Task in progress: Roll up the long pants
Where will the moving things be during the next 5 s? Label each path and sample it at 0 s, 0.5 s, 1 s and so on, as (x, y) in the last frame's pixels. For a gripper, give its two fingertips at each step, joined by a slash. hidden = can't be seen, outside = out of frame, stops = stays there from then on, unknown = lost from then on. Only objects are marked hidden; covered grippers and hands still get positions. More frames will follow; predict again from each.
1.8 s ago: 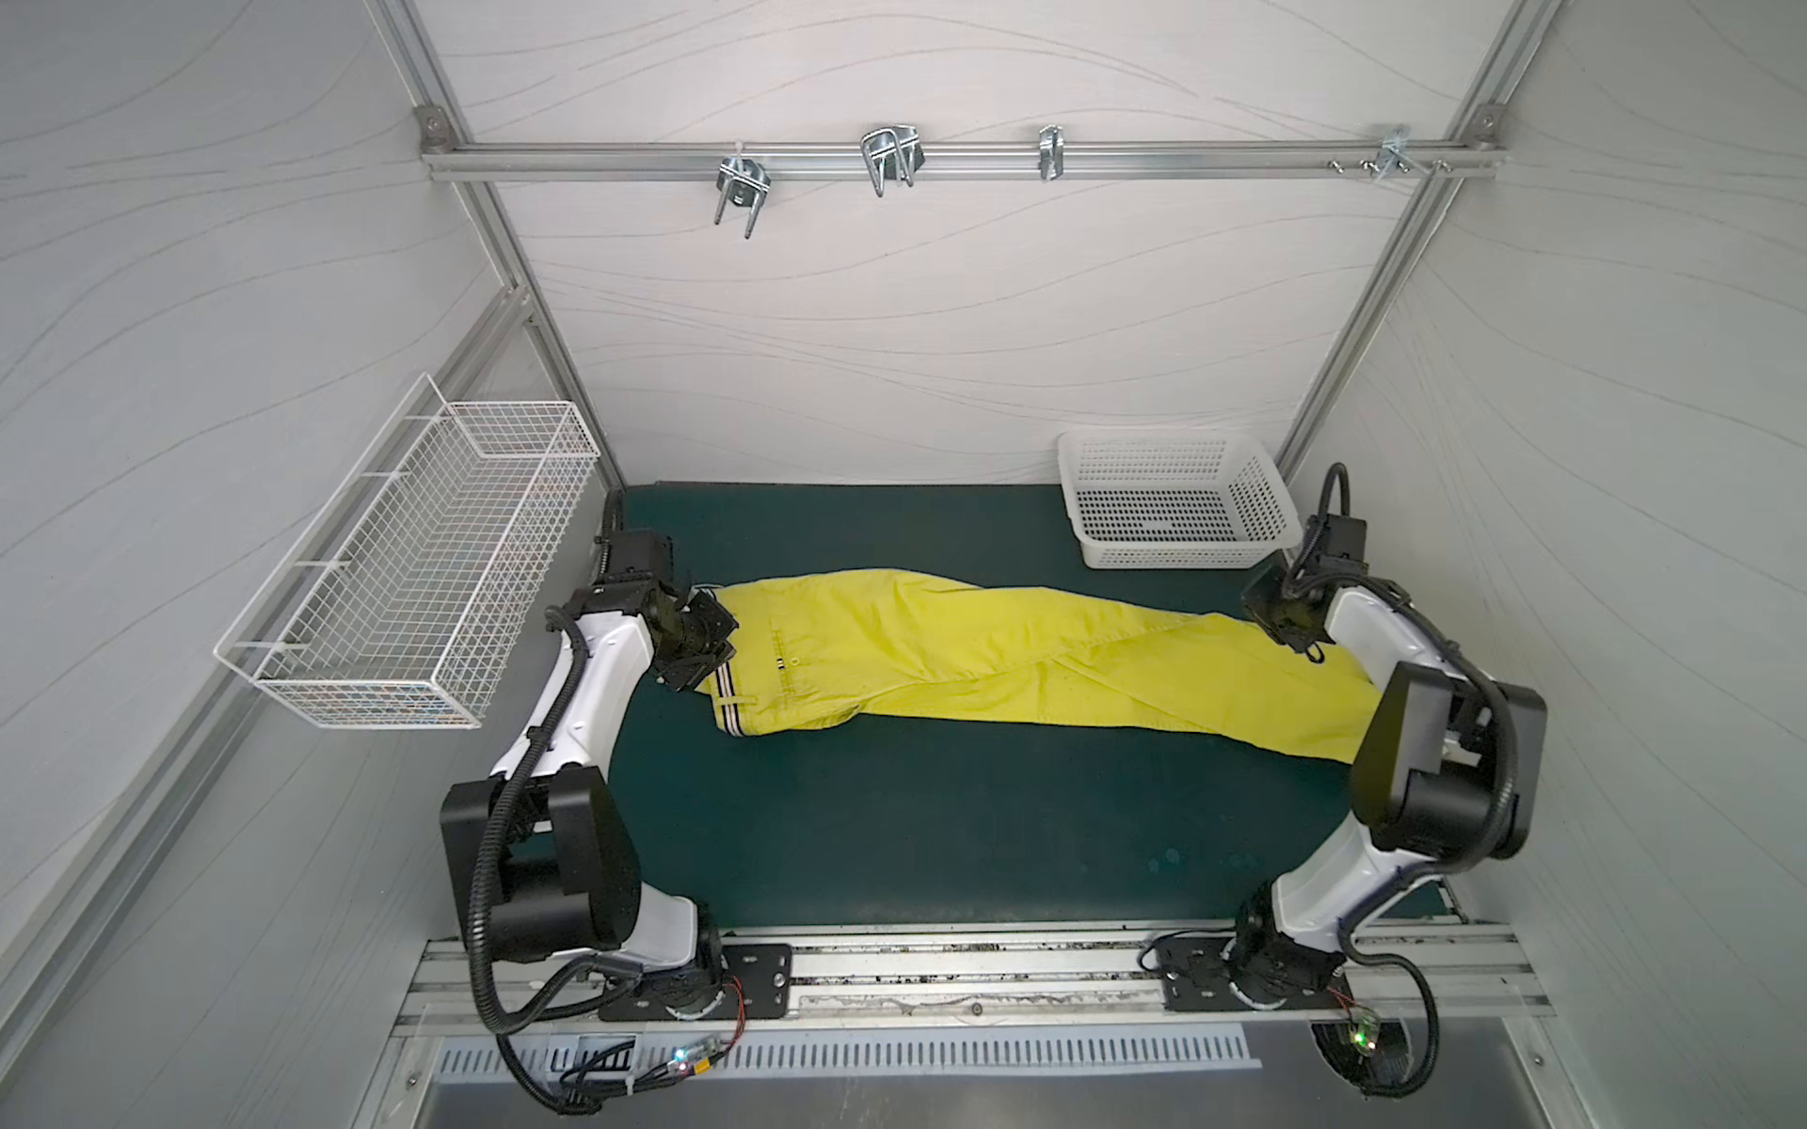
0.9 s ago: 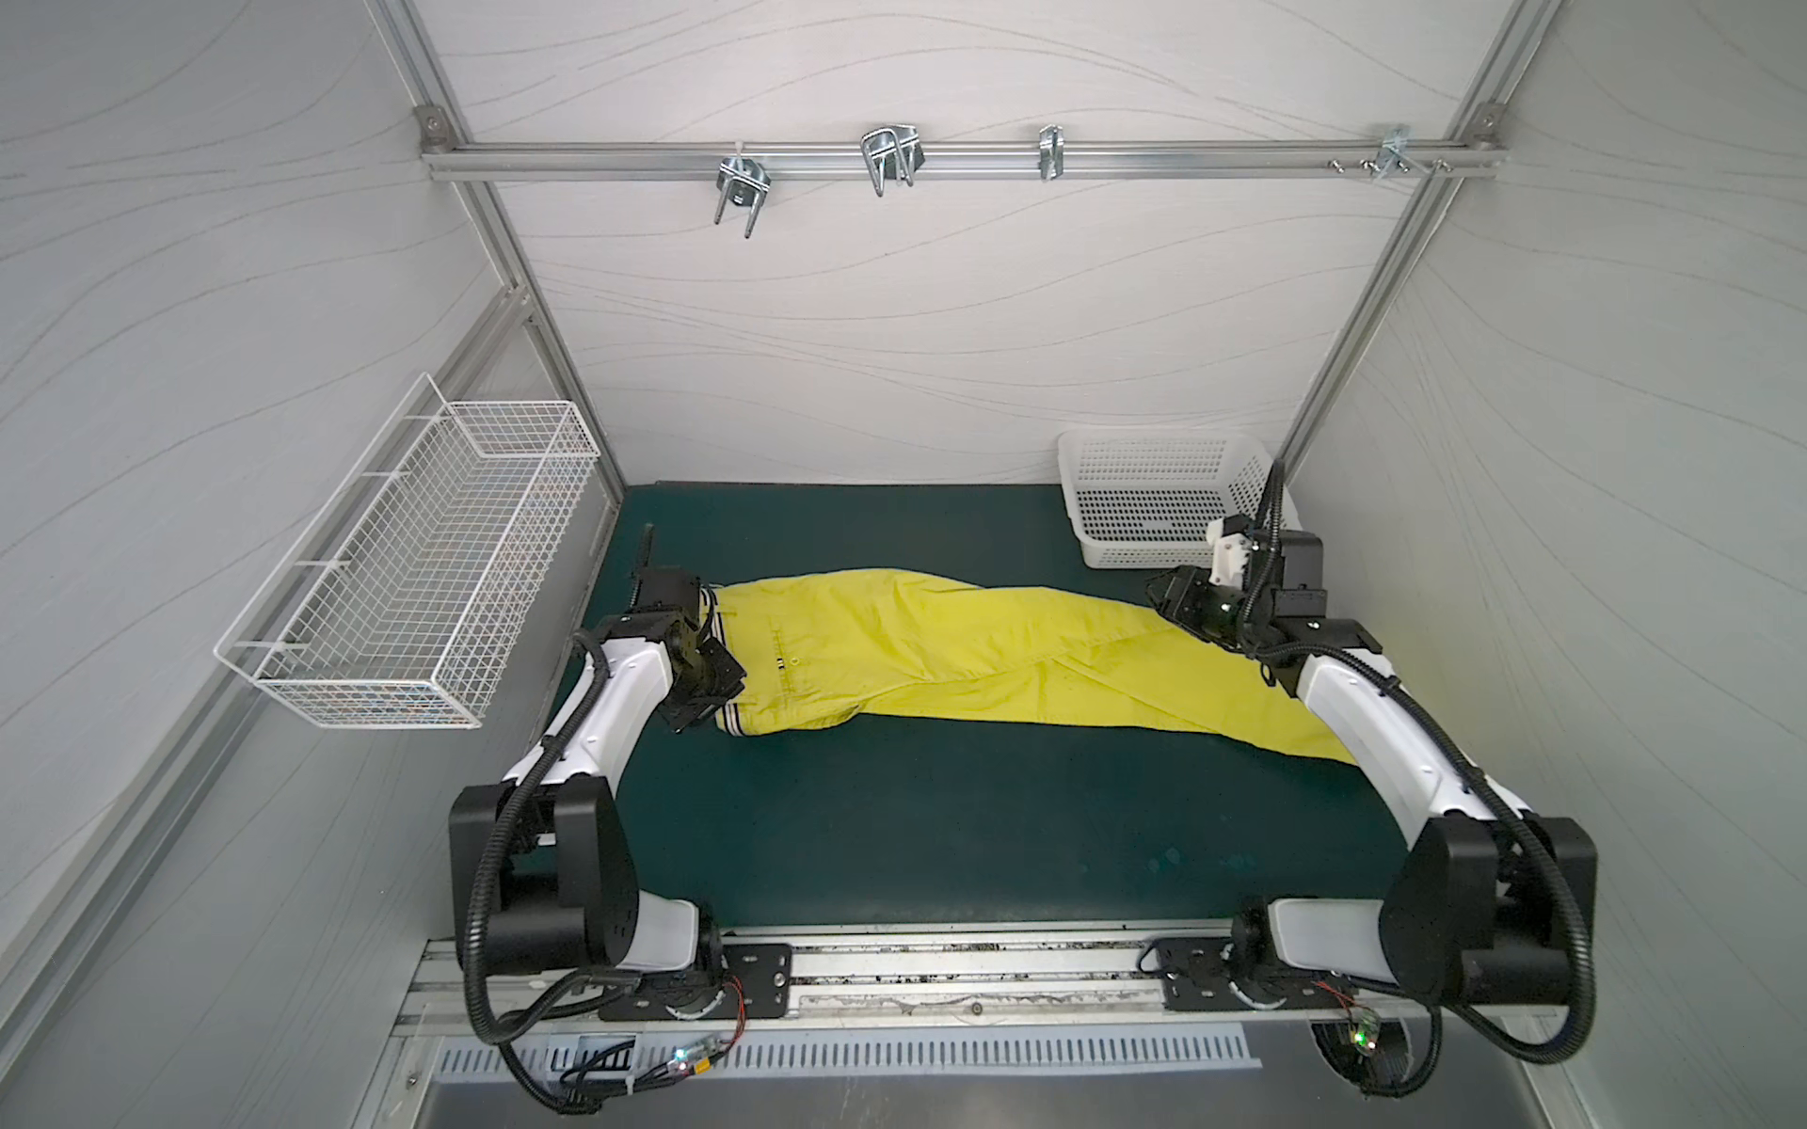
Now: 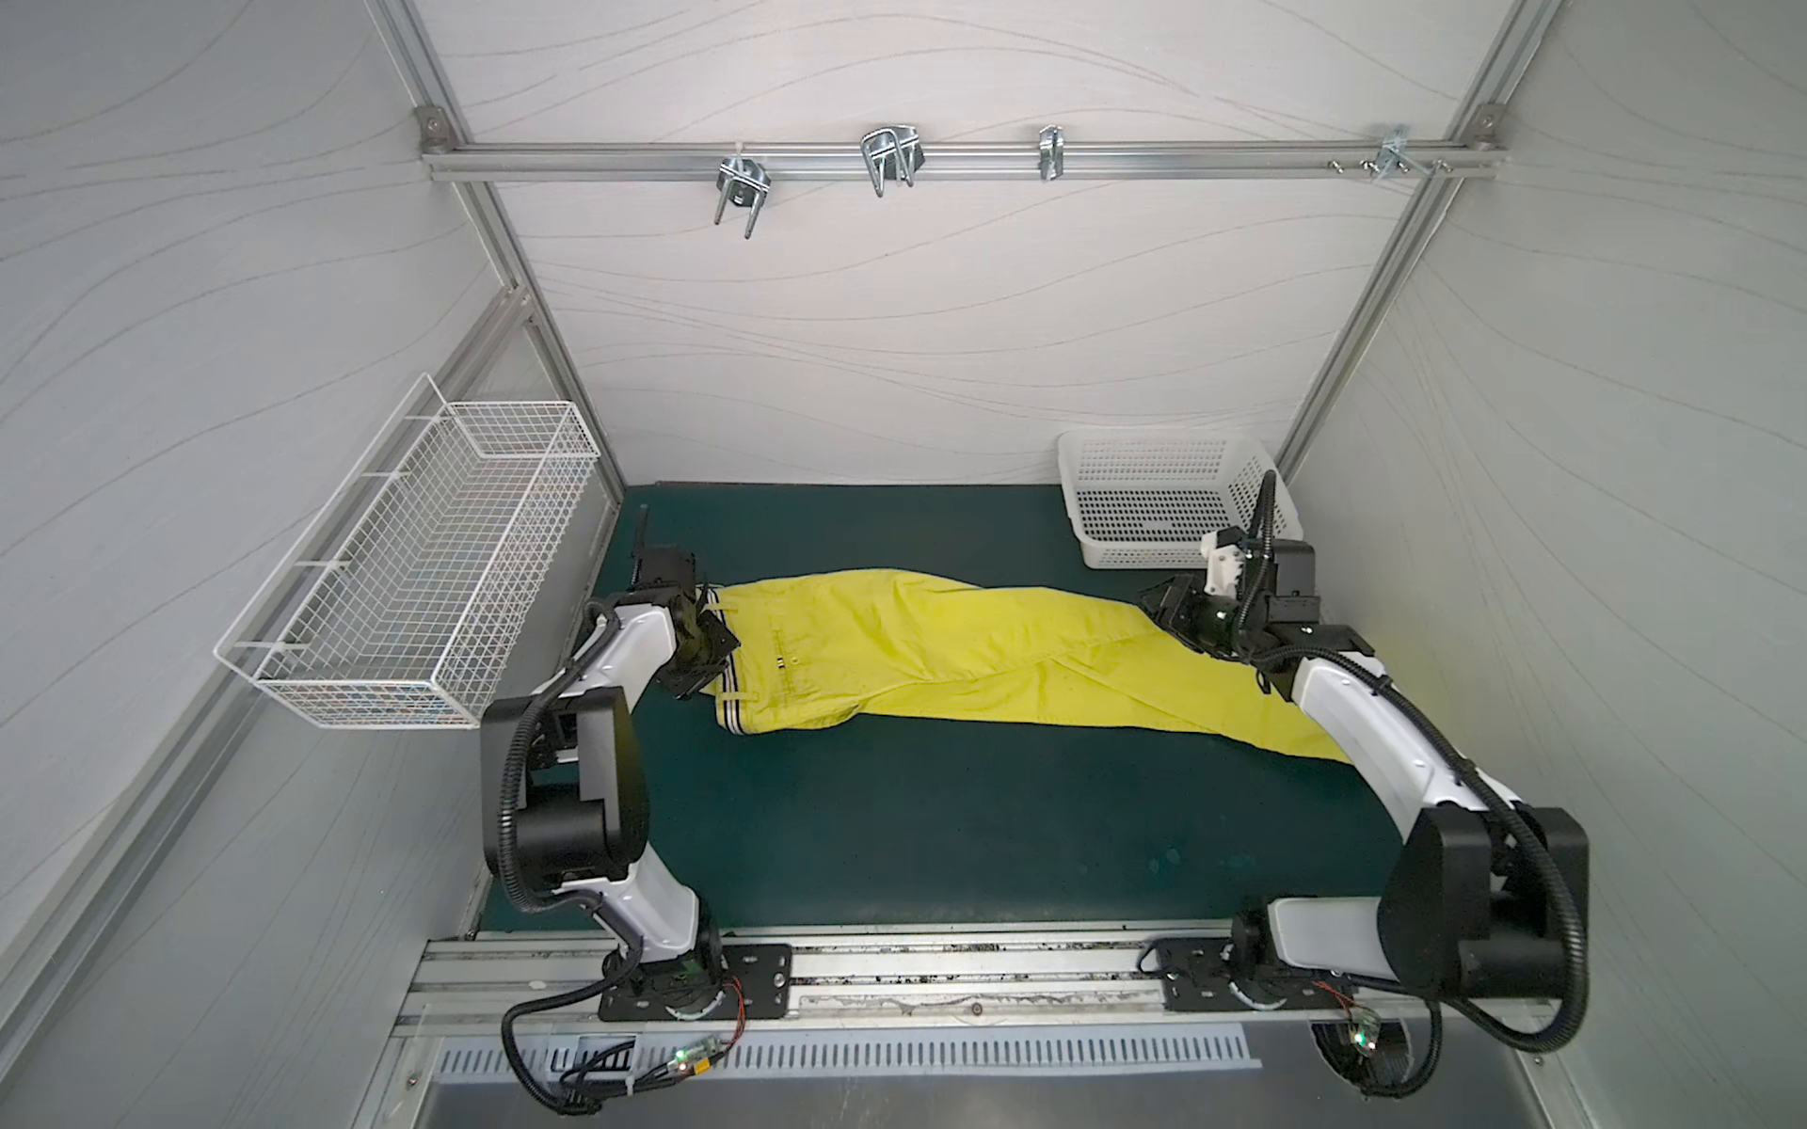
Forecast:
robot's left gripper: (718, 669)/(718, 669) (716, 607)/(716, 607) (697, 575)/(697, 575) (677, 555)/(677, 555) (672, 559)/(672, 559) (674, 558)/(674, 558) (674, 522)/(674, 522) (682, 542)/(682, 542) (787, 590)/(793, 586) (870, 695)/(903, 673) (916, 674)/(944, 649)
robot's right gripper: (1136, 597)/(1152, 609) (1133, 601)/(1148, 613) (1128, 602)/(1143, 613) (1037, 644)/(1058, 639) (949, 699)/(973, 674) (851, 668)/(874, 621) (781, 640)/(792, 613) (825, 672)/(839, 647) (1000, 601)/(1032, 584) (1126, 628)/(1167, 628) (1169, 616)/(1212, 623)

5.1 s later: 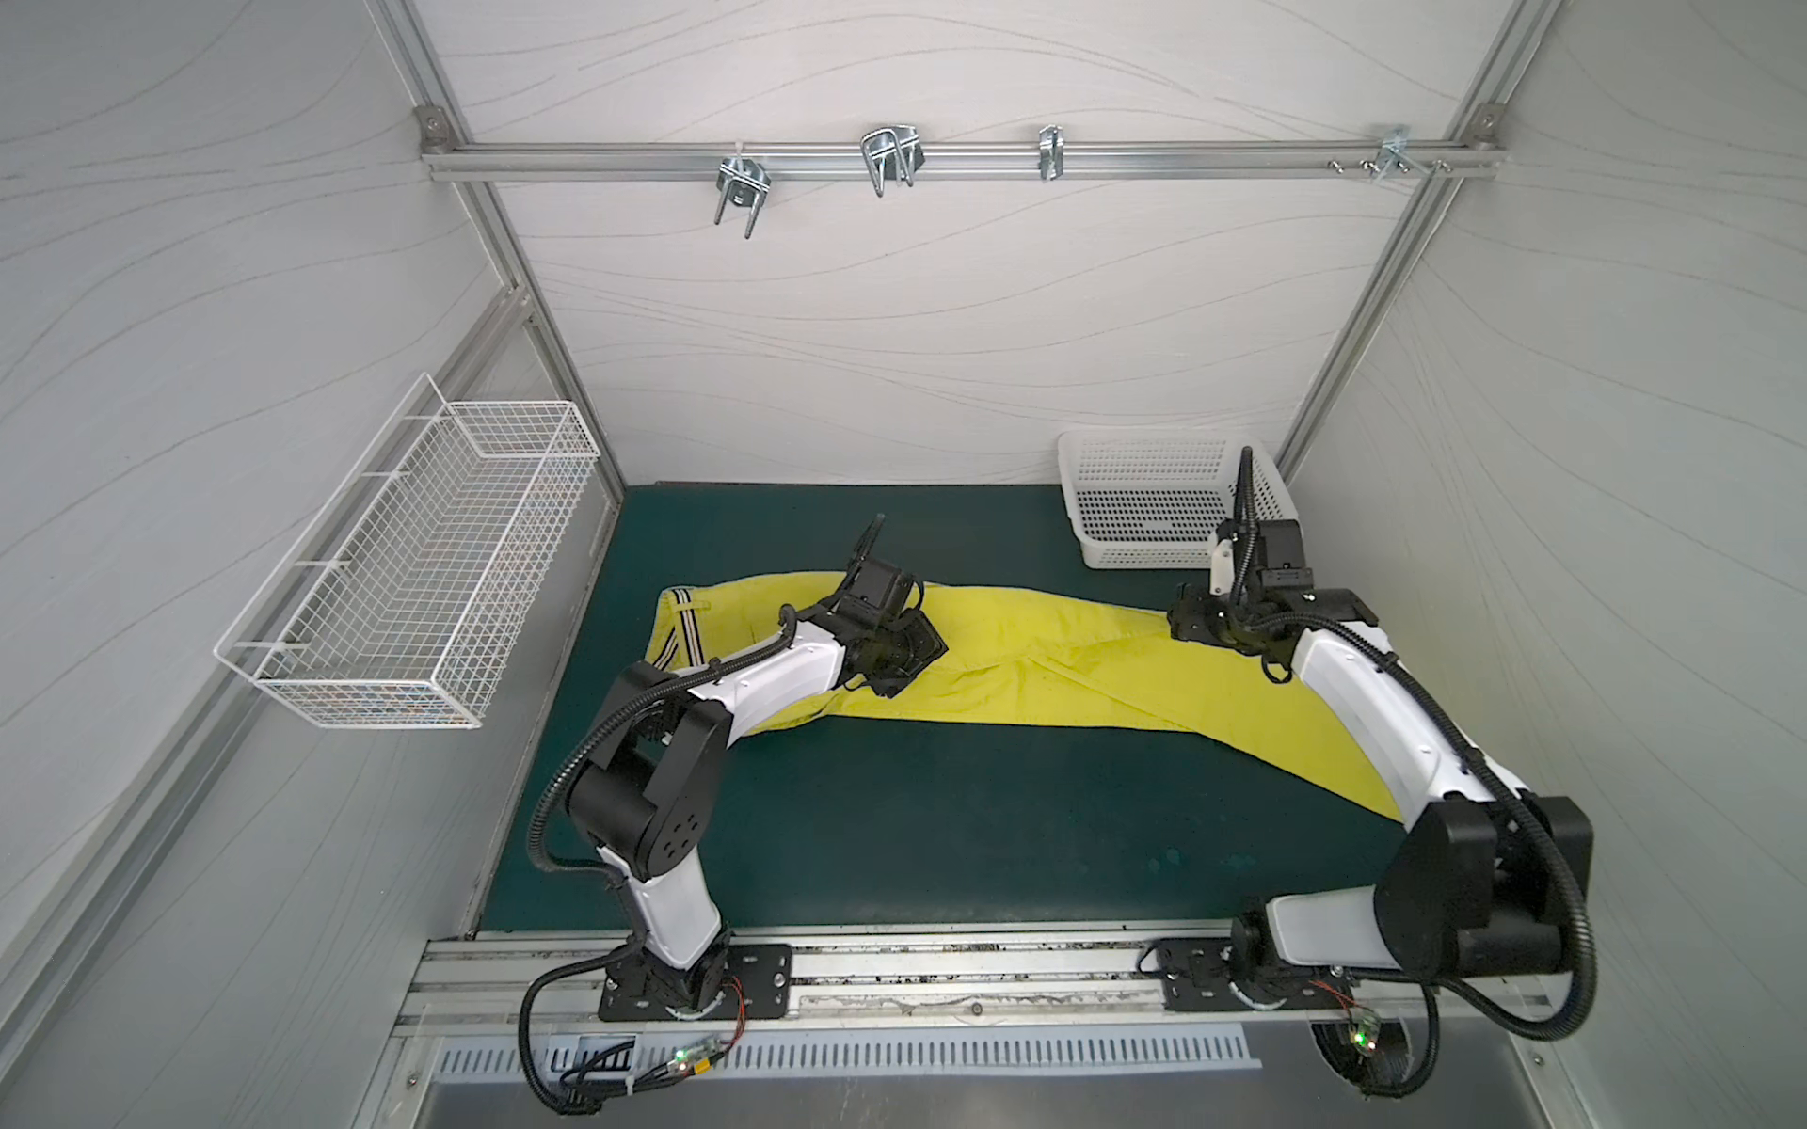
robot's left gripper: (918, 672)/(946, 646) (926, 680)/(951, 653) (928, 645)/(928, 645) (914, 704)/(956, 658) (931, 649)/(941, 636) (904, 617)/(904, 617) (923, 660)/(948, 634) (941, 670)/(966, 636) (932, 684)/(955, 649) (955, 634)/(955, 634) (877, 637)/(877, 637)
robot's right gripper: (1169, 614)/(1212, 621) (1171, 616)/(1214, 623) (1195, 616)/(1236, 628) (1189, 621)/(1230, 634) (1181, 617)/(1220, 630) (1233, 616)/(1273, 636) (1260, 634)/(1301, 664) (1243, 632)/(1278, 663) (1222, 627)/(1260, 656) (1227, 631)/(1266, 659) (1258, 639)/(1301, 669)

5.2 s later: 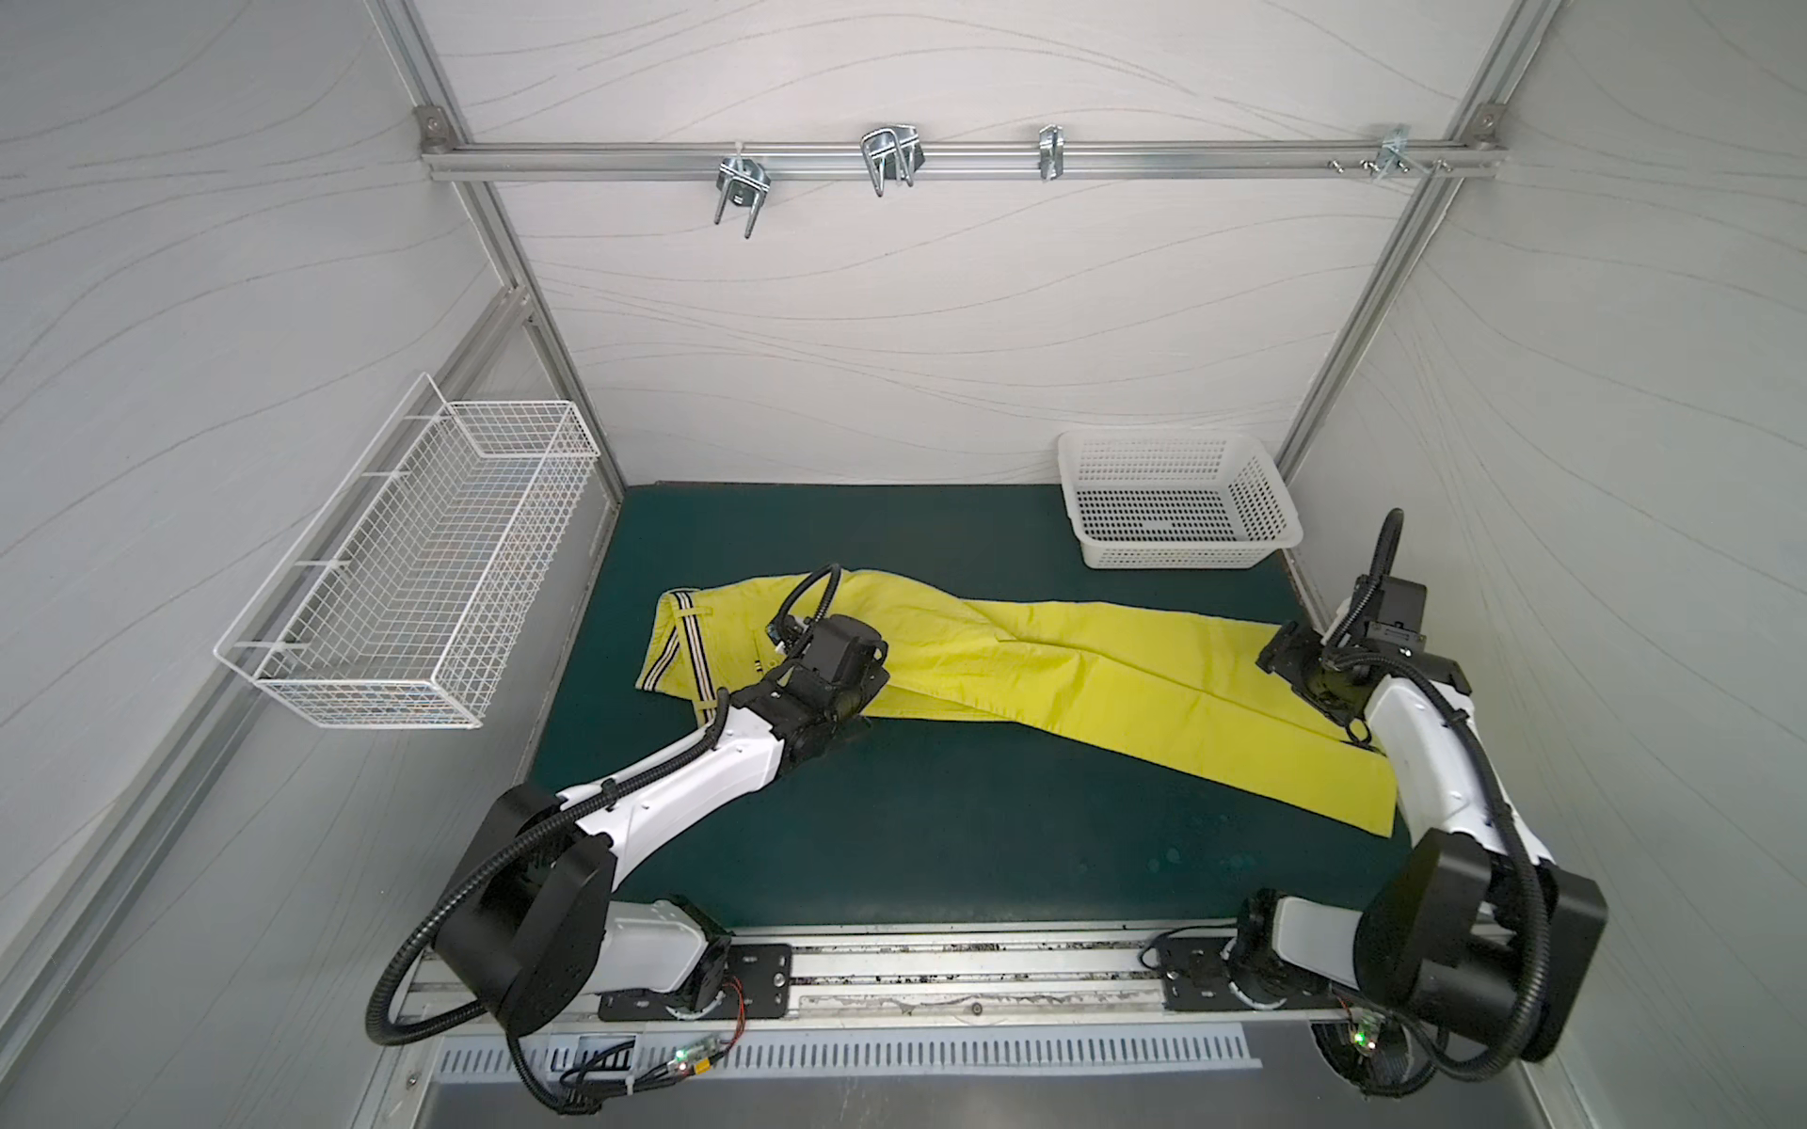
yellow long pants: (1025, 675) (1025, 675) (1025, 675) (1025, 674) (1023, 670) (1019, 661) (1022, 651) (1025, 644) stops
robot's left gripper: (863, 670)/(863, 669) (856, 669)/(856, 669) (852, 673)/(852, 672) (862, 681)/(862, 681) (867, 684)/(868, 684) (866, 681)/(866, 681) (872, 680)/(872, 680) (879, 663)/(879, 663) (871, 645)/(871, 645) (866, 597)/(866, 597) (869, 582)/(869, 582)
robot's right gripper: (1267, 654)/(1312, 689) (1330, 729)/(1364, 788) (1379, 756)/(1403, 817) (1379, 753)/(1398, 807) (1368, 763)/(1373, 776) (1421, 673)/(1422, 675) (1381, 600)/(1383, 603) (1405, 533)/(1407, 536) (1378, 535)/(1379, 537) (1385, 506)/(1385, 508) (1385, 477)/(1385, 480)

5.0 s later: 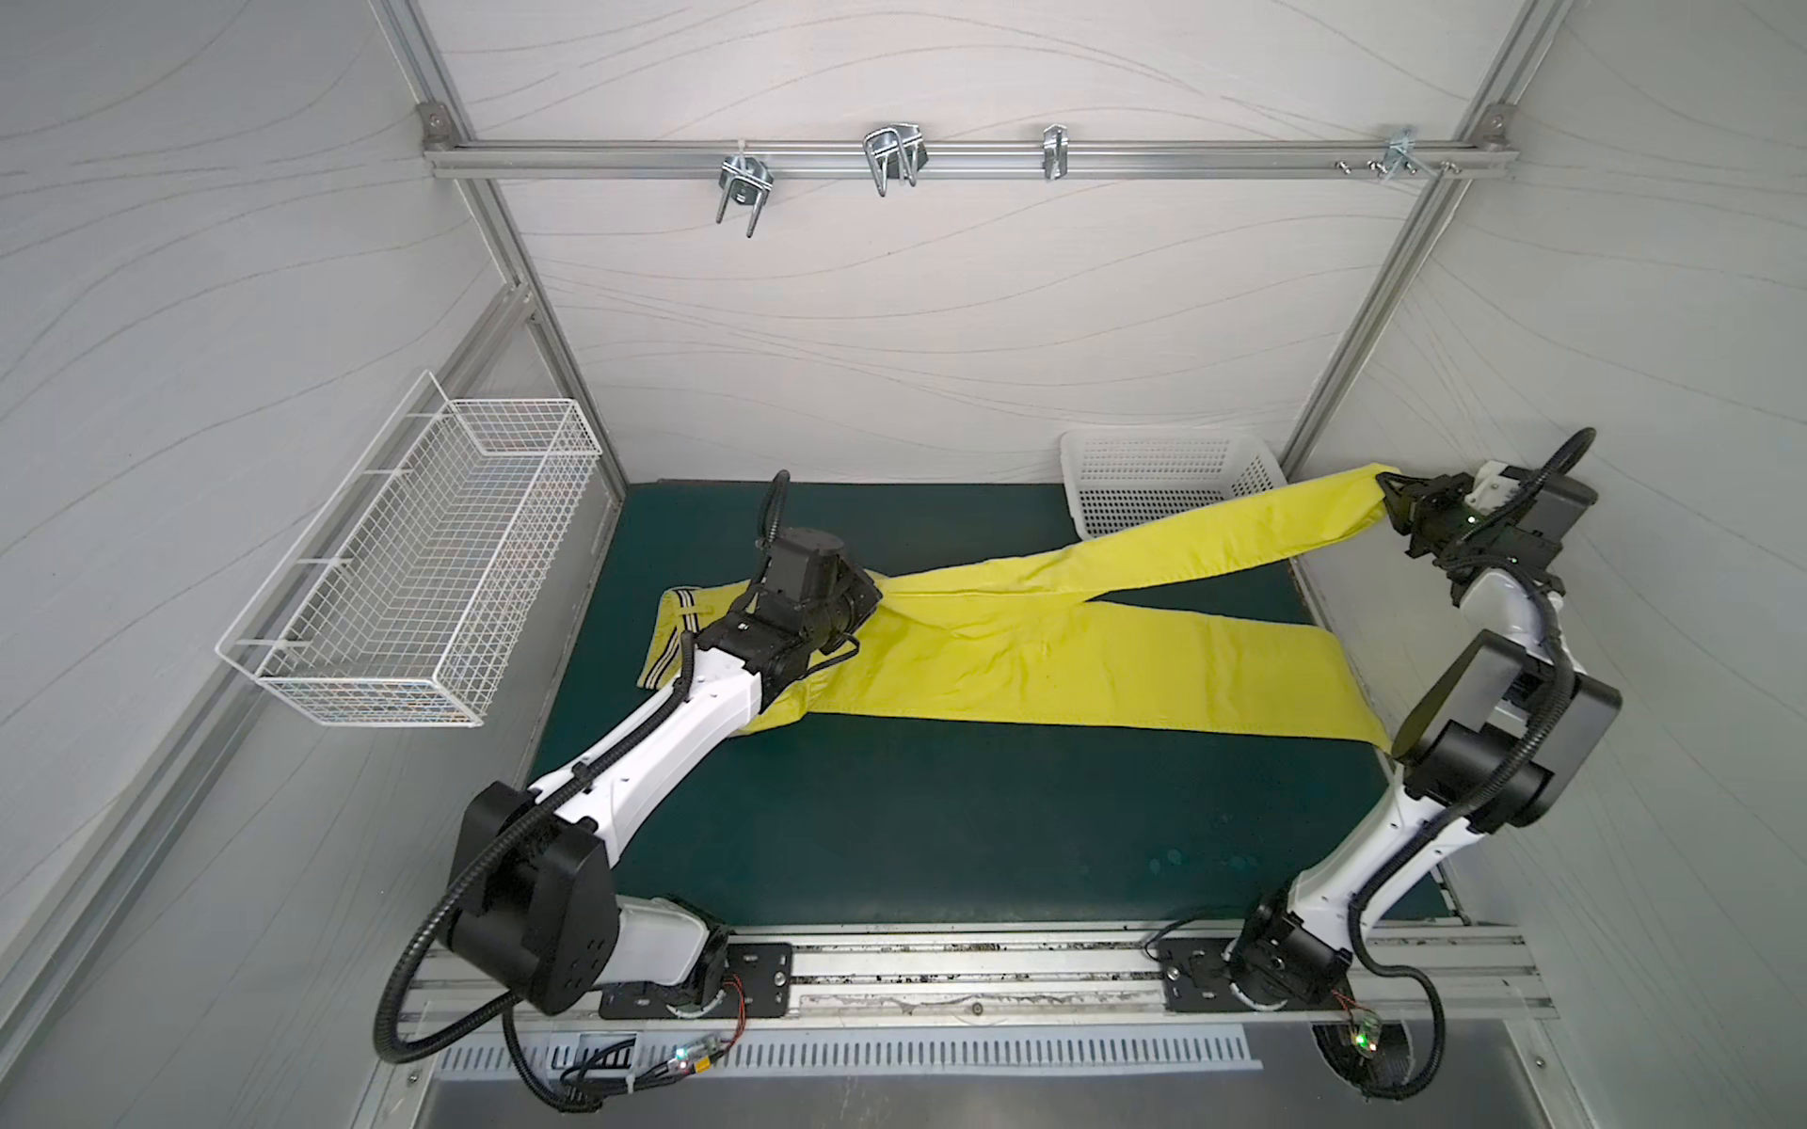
yellow long pants: (1028, 632) (1027, 635) (1021, 648) (1016, 655) (1013, 655) (1010, 657) stops
robot's left gripper: (867, 586)/(867, 586) (864, 605)/(864, 604) (862, 673)/(862, 673) (863, 701)/(885, 681) (824, 692)/(824, 691) (820, 682)/(820, 682) (793, 675)/(793, 675) (740, 677)/(740, 677) stops
robot's right gripper: (1386, 478)/(1385, 480) (1374, 492)/(1373, 493) (1367, 554)/(1367, 556) (1365, 599)/(1368, 618) (1356, 641)/(1358, 646) (1265, 631)/(1265, 631) (1259, 631)/(1276, 648) (1307, 658)/(1327, 688) (1292, 665)/(1312, 692) (1303, 647)/(1322, 669) (1297, 649)/(1299, 651)

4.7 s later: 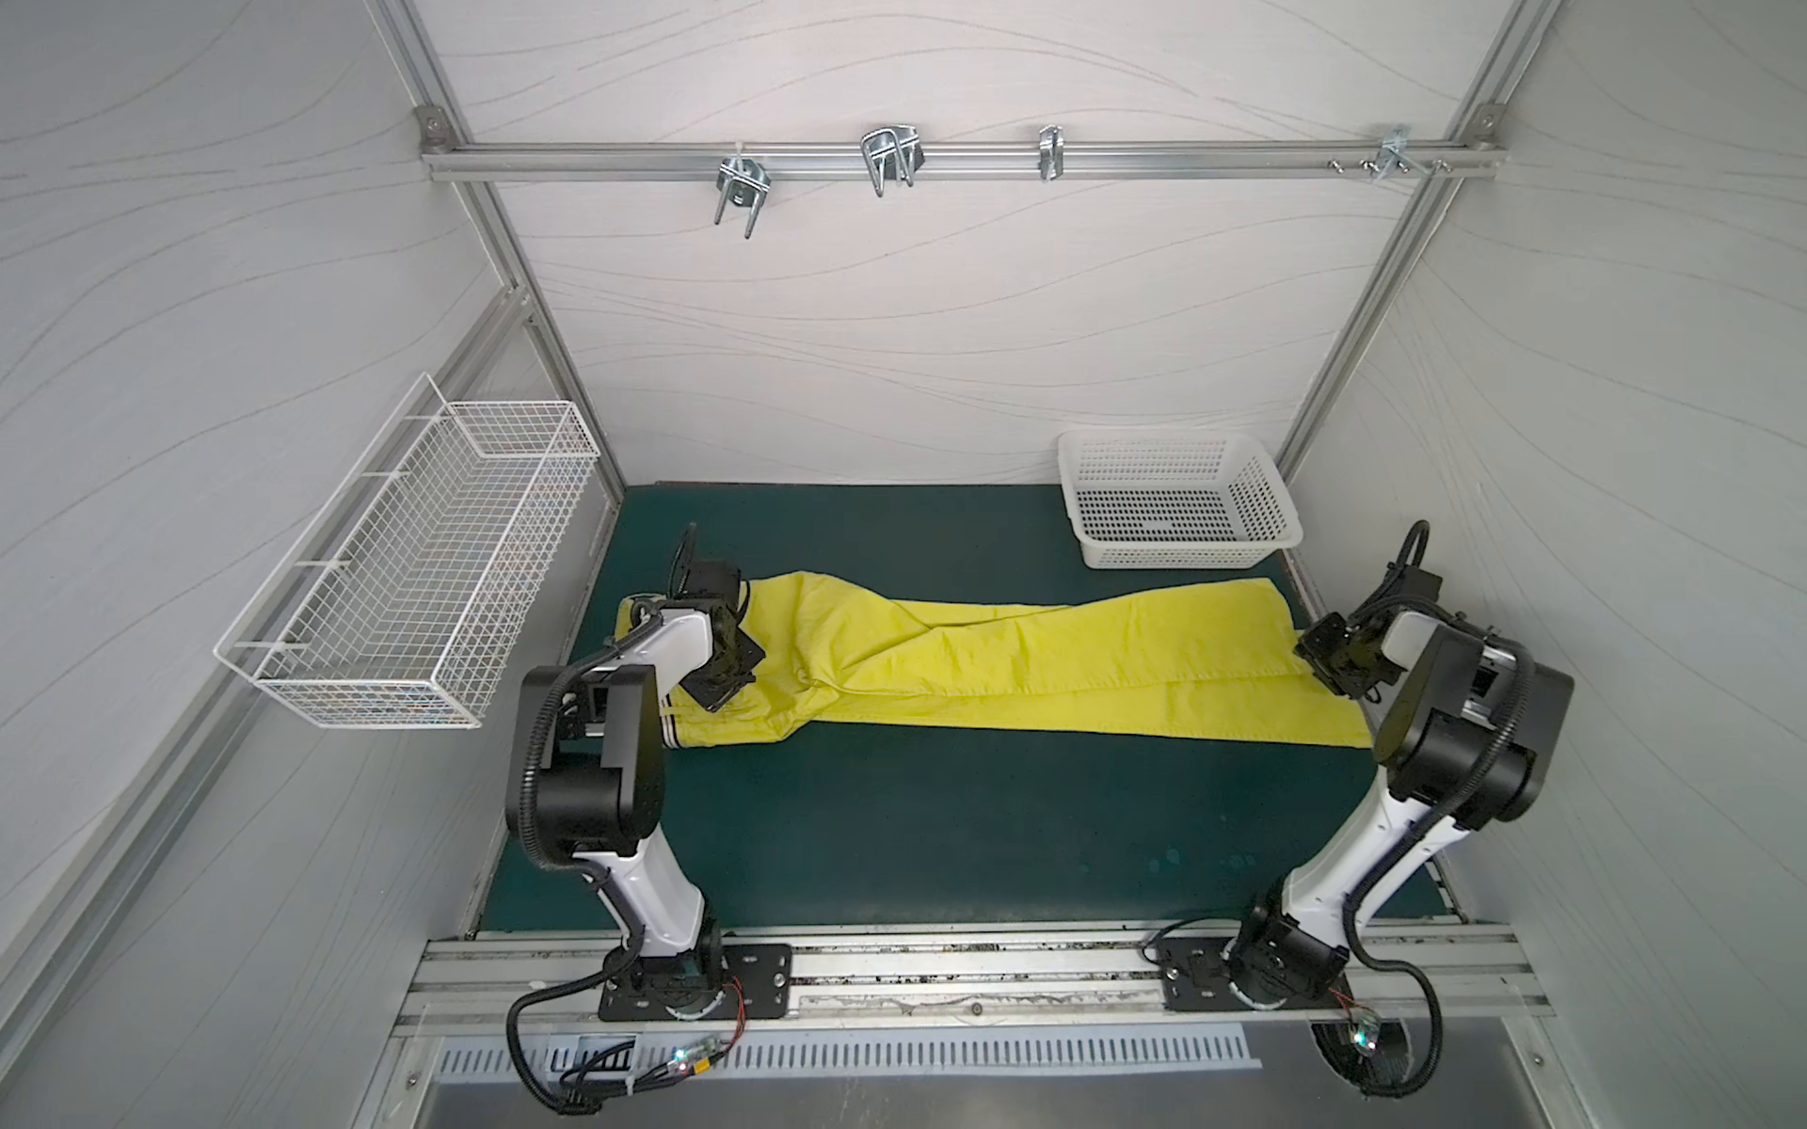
robot's left gripper: (732, 684)/(732, 684) (732, 686)/(732, 686) (732, 686)/(732, 686) (727, 686)/(727, 686) (718, 687)/(718, 687) (761, 683)/(761, 683) stops
robot's right gripper: (1296, 650)/(1314, 670) (1298, 653)/(1299, 654) (1367, 653)/(1368, 654) (1399, 715)/(1400, 716) (1366, 699)/(1378, 725) (1332, 675)/(1359, 710) (1318, 682)/(1351, 725) (1325, 685)/(1361, 726) (1322, 681)/(1356, 717) (1327, 696)/(1327, 697) (1315, 681)/(1342, 707)

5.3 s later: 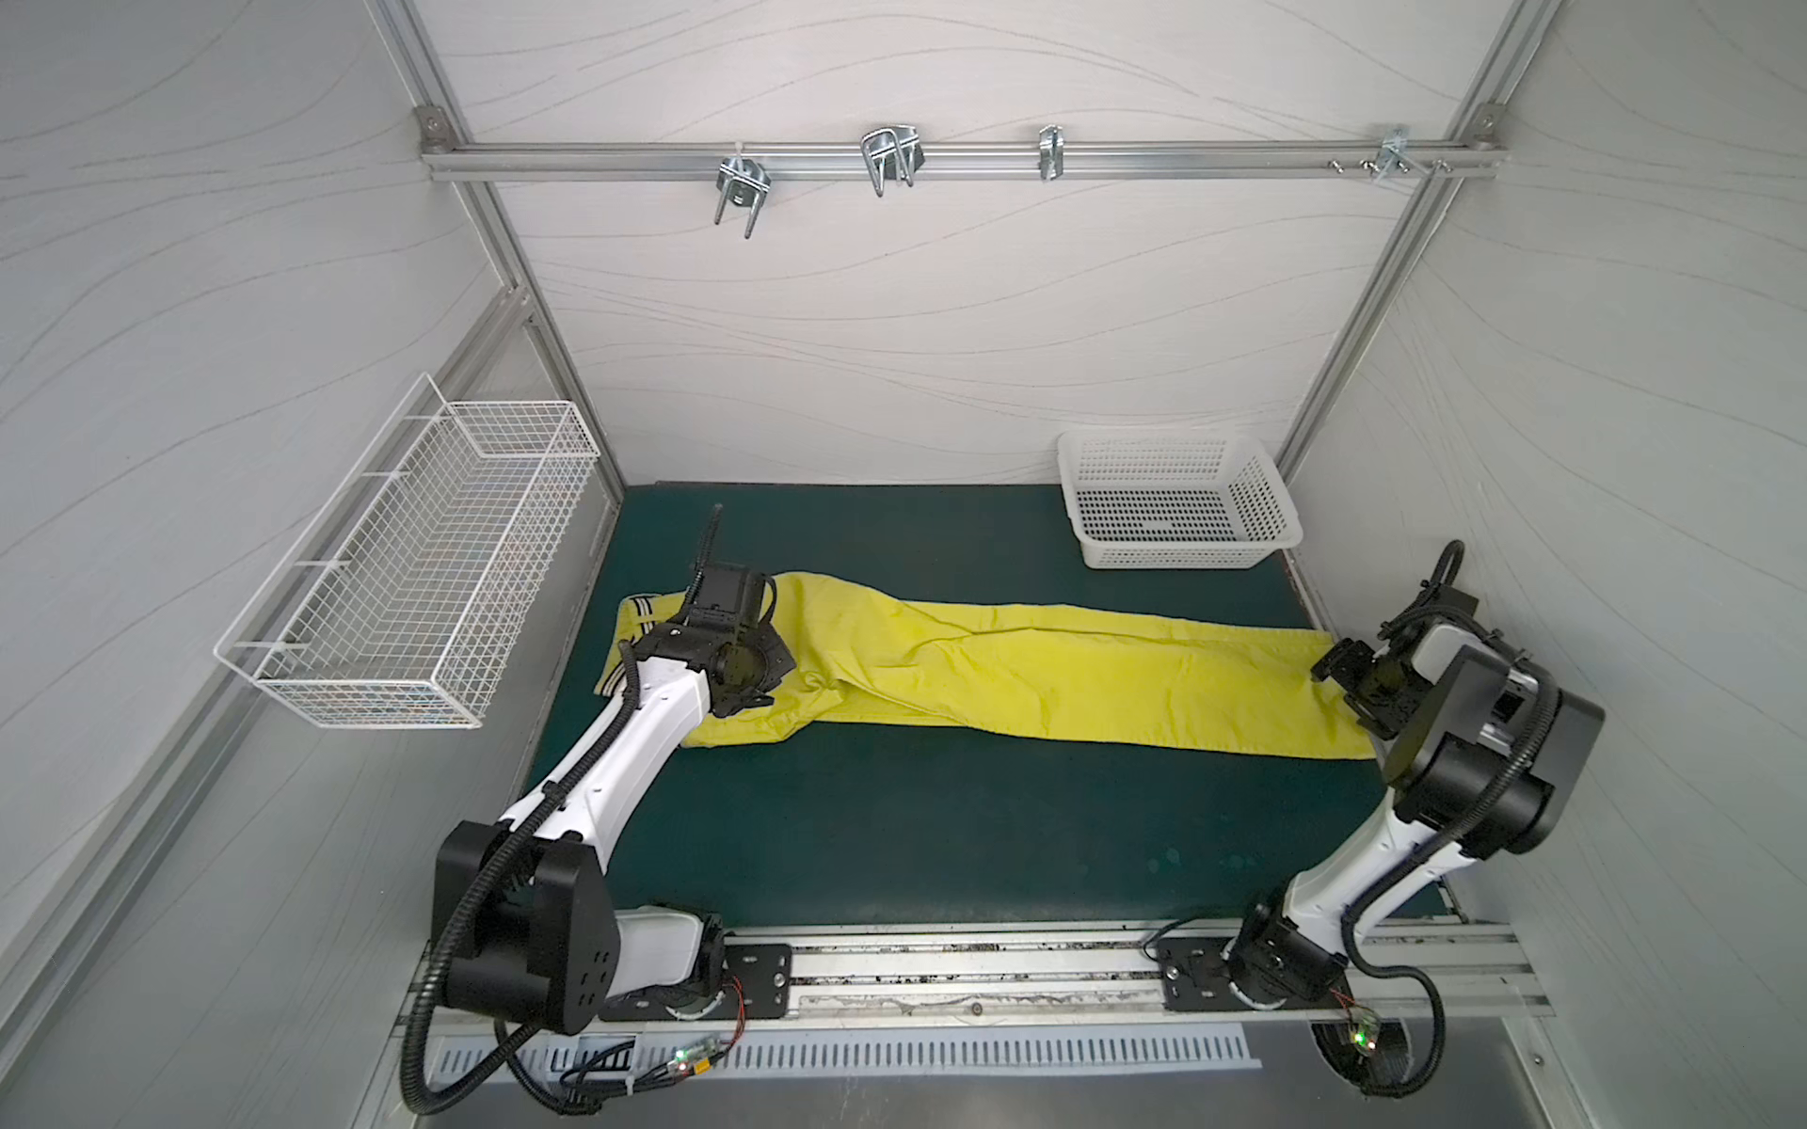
robot's left gripper: (769, 672)/(769, 672) (769, 673)/(769, 673) (769, 675)/(769, 675) (770, 681)/(770, 681) (771, 684)/(771, 684) (746, 714)/(754, 708) (689, 756)/(722, 728) (698, 712)/(727, 687) (716, 663)/(717, 663) (698, 702)/(727, 674) (725, 671)/(726, 671)
robot's right gripper: (1319, 680)/(1360, 720) (1316, 679)/(1365, 730) (1333, 699)/(1335, 701) (1357, 675)/(1360, 677) (1428, 657)/(1430, 660) (1334, 587)/(1337, 589) (1324, 583)/(1326, 585) (1319, 583)/(1321, 585) (1337, 588)/(1339, 590) stops

